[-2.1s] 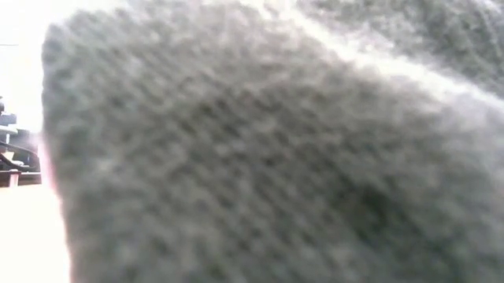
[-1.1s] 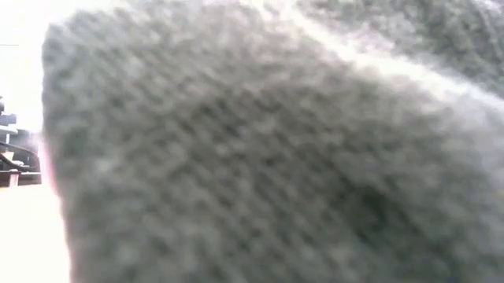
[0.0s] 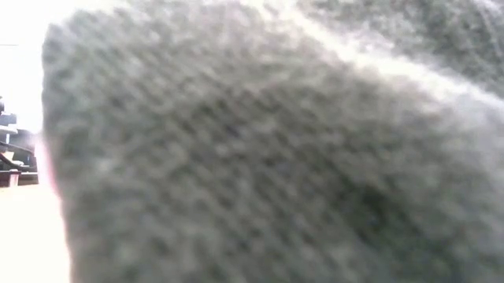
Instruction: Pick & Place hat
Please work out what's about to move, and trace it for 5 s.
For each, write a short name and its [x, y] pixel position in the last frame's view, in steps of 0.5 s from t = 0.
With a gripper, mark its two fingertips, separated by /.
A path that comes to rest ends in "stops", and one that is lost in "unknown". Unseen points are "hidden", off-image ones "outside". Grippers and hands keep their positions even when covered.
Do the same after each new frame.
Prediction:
grey knit hat: [283, 145] [283, 145] [283, 145] [283, 145] [283, 145] [283, 145] [283, 145] [283, 145] [307, 145] [357, 163] [379, 144]

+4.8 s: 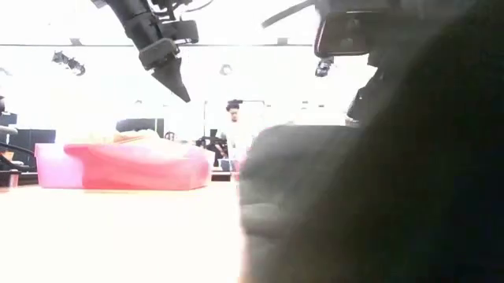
grey knit hat: [390, 177] [364, 94] [311, 98] [304, 135] [306, 143] stops
left gripper: [187, 102]/[190, 100] [188, 102]/[191, 100] [189, 102]/[192, 100] [189, 102]/[192, 100] [189, 102]/[192, 100] [180, 78]/[187, 74] [150, 46]/[155, 39] [121, 45]/[118, 37] [124, 48]/[121, 41] [126, 50]/[124, 46] [125, 58]/[124, 53]
right gripper: [351, 143]/[358, 145] [334, 68]/[339, 71] [296, 75]/[300, 77] [287, 120]/[292, 121] [287, 128]/[298, 130] [291, 82]/[294, 86] [323, 16]/[324, 24] [335, 30]/[335, 40] [358, 40]/[356, 51] [381, 50]/[376, 62] [384, 58]/[378, 70]

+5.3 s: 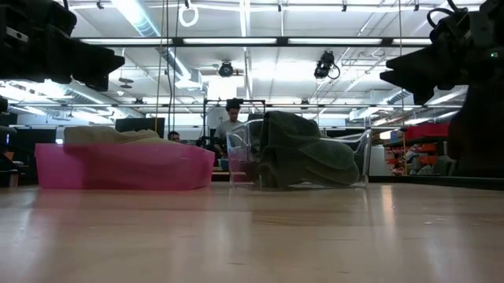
right gripper: [386, 64]/[380, 75] [388, 72]/[382, 83] [390, 80]/[384, 90] stops

